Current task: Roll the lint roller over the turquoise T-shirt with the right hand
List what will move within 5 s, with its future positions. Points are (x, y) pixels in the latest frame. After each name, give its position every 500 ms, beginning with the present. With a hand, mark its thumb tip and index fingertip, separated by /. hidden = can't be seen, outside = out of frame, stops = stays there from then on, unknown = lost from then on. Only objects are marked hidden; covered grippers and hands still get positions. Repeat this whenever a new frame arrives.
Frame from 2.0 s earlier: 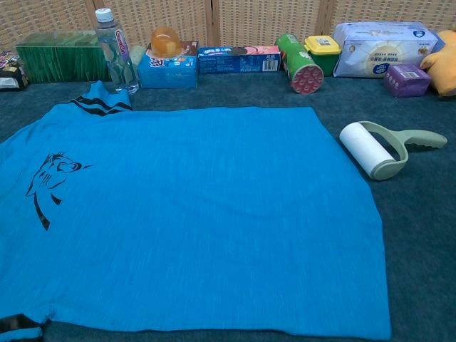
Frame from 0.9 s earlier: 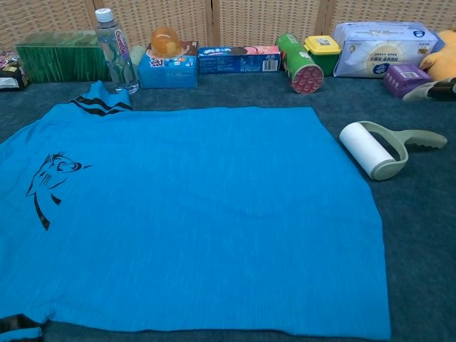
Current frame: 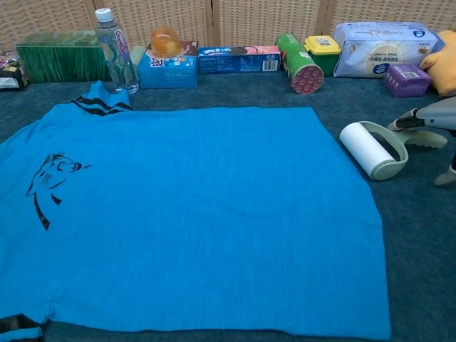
lint roller with pale green handle: (385, 148) (393, 154) (400, 155) (401, 151) (402, 150) (403, 150) (408, 132) (399, 135) (397, 137) (394, 139) (394, 125)
right robot hand: (435, 183)/(388, 128) (432, 182)/(398, 134) (434, 181)/(401, 131) (434, 175)/(408, 131) (432, 173)/(408, 130) (430, 158)/(413, 130) (442, 135)/(420, 120) (431, 141)/(410, 135) (427, 143)/(410, 134) (422, 150)/(410, 141) (420, 140)/(412, 133)

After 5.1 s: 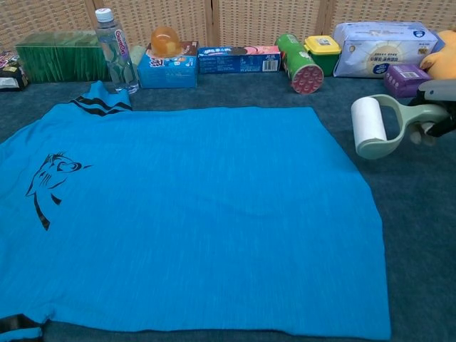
lint roller with pale green handle: (394, 122) (361, 110) (326, 122) (306, 143) (287, 147) (254, 154) (227, 162) (217, 167) (267, 157) (328, 145) (304, 149)
right robot hand: (420, 138)/(412, 131) (386, 123)/(378, 116) (352, 129)/(342, 120) (337, 145)/(326, 135) (319, 149)/(309, 138) (288, 155)/(278, 143) (257, 165)/(248, 151) (247, 168)/(238, 155) (297, 154)/(286, 141) (357, 139)/(346, 128) (331, 143)/(320, 131)

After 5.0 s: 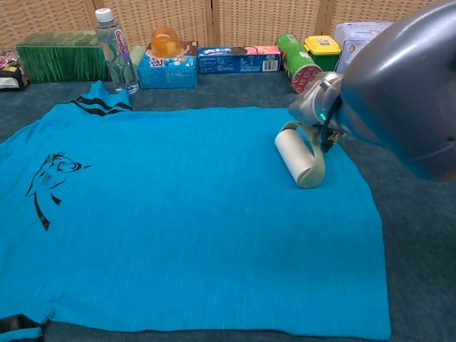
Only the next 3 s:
lint roller with pale green handle: (304, 149) (265, 161) (287, 157) (352, 137) (380, 114) (398, 123) (403, 128)
right robot hand: (331, 143)/(320, 131) (290, 154)/(279, 142) (312, 151)/(301, 138) (379, 133)/(367, 121) (410, 106)/(391, 93) (439, 94)/(398, 61) outside

